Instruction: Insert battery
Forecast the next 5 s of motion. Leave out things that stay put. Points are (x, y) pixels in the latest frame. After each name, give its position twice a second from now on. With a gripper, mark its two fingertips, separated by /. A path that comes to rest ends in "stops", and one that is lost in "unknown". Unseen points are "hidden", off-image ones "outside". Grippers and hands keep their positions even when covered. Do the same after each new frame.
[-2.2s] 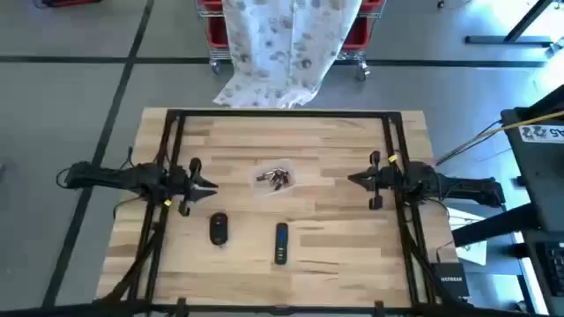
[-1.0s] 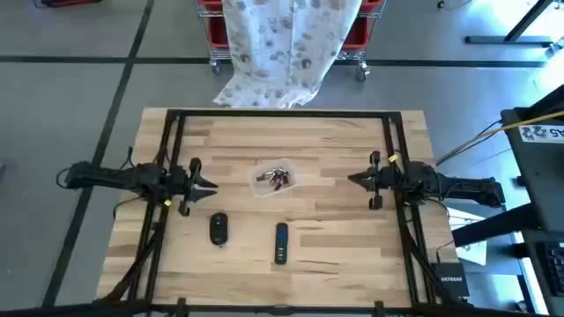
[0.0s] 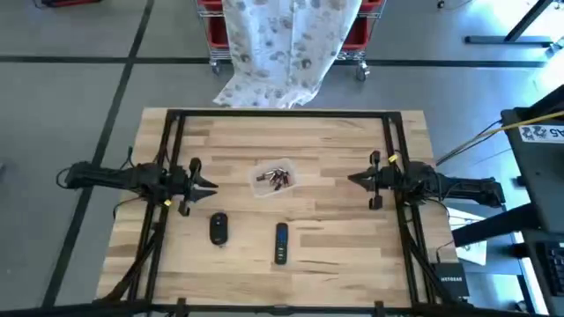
black computer mouse: (219, 229) (219, 229) (219, 229) (219, 229) (219, 229) (219, 229) (219, 229) (219, 229) (223, 230) (227, 232) (238, 224)
left gripper: (219, 186)/(218, 192) (219, 186)/(218, 192) (219, 186)/(218, 192) (209, 160)/(209, 163) (240, 187)/(239, 189) (243, 227)/(234, 232) (231, 231)/(210, 233) (231, 229)/(210, 230) (234, 230)/(214, 231) (236, 231)/(218, 232) (245, 223)/(229, 224)

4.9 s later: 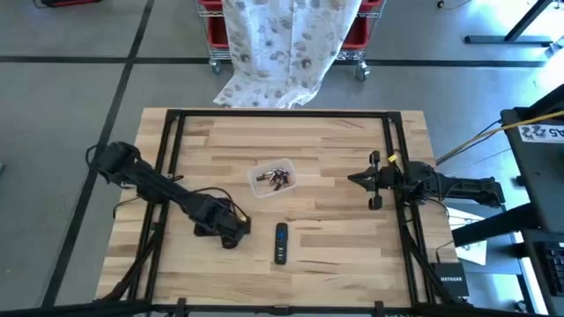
black computer mouse: (230, 232) (268, 192) (279, 162) (280, 163) (281, 165) (284, 172) (286, 182) (286, 190) (284, 197) (290, 203) (302, 207)
left gripper: (239, 232)/(221, 232) (272, 187)/(263, 191) (275, 158)/(279, 167) (276, 159)/(279, 168) (276, 161)/(280, 170) (281, 168)/(284, 176) (284, 177)/(287, 185) (284, 185)/(287, 194) (283, 193)/(287, 201) (279, 196)/(281, 204) (272, 196)/(273, 204)
right gripper: (347, 177)/(347, 179) (347, 177)/(347, 179) (347, 177)/(347, 179) (347, 177)/(347, 179) (372, 155)/(372, 158) (345, 150)/(346, 153) (299, 157)/(304, 165) (282, 163)/(291, 176) (283, 178)/(290, 188) (290, 189)/(297, 197) (300, 197)/(308, 203)

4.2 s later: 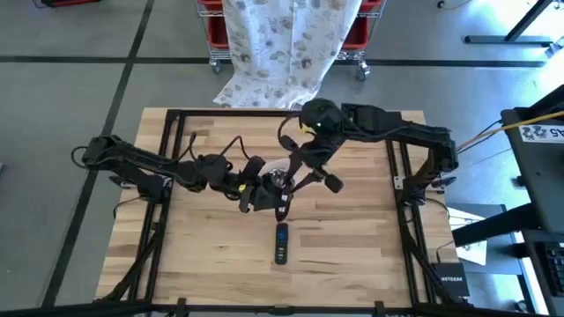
black computer mouse: (284, 200) (295, 205) (306, 209) (317, 214) (306, 212) (295, 210) (289, 208) stops
left gripper: (283, 195)/(286, 204) (276, 196)/(278, 204) (269, 196)/(269, 204) (262, 196)/(261, 203) (259, 191)/(257, 197) (256, 186)/(254, 191) (255, 173)/(253, 178) (252, 165)/(249, 171) (246, 164)/(241, 169) (242, 169)/(238, 173) (242, 171)/(238, 175)
right gripper: (284, 184)/(290, 193) (294, 192)/(301, 199) (304, 200)/(312, 205) (314, 208)/(323, 211) (307, 205)/(314, 211) (299, 203)/(304, 211) (297, 199)/(303, 207) (287, 176)/(292, 185) (275, 174)/(281, 180) stops

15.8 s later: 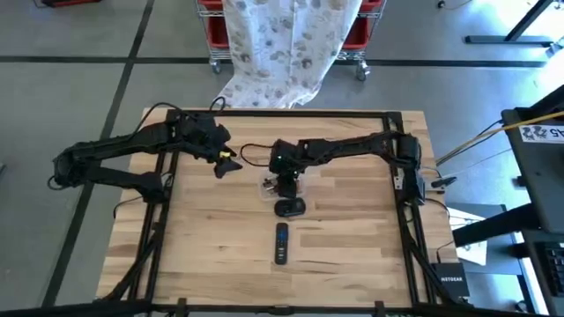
clear plastic tub of batteries: (282, 183) (282, 183) (282, 180) (284, 180) (283, 182) (283, 182) (282, 182) (278, 180) (276, 175) (275, 170) (275, 166)
left gripper: (238, 165)/(234, 169) (239, 163)/(234, 167) (240, 160)/(235, 165) (240, 160)/(235, 165) (240, 160)/(235, 165) (251, 166)/(246, 170) (260, 172)/(253, 175) (261, 177)/(256, 179) stops
right gripper: (283, 186)/(288, 186) (284, 186)/(289, 186) (284, 183)/(289, 183) (285, 183)/(290, 183) (285, 185)/(289, 185) (294, 182)/(298, 182) (296, 194)/(299, 195) (294, 189)/(298, 191) (294, 172)/(297, 174) (291, 158)/(294, 160) (289, 146)/(292, 149)

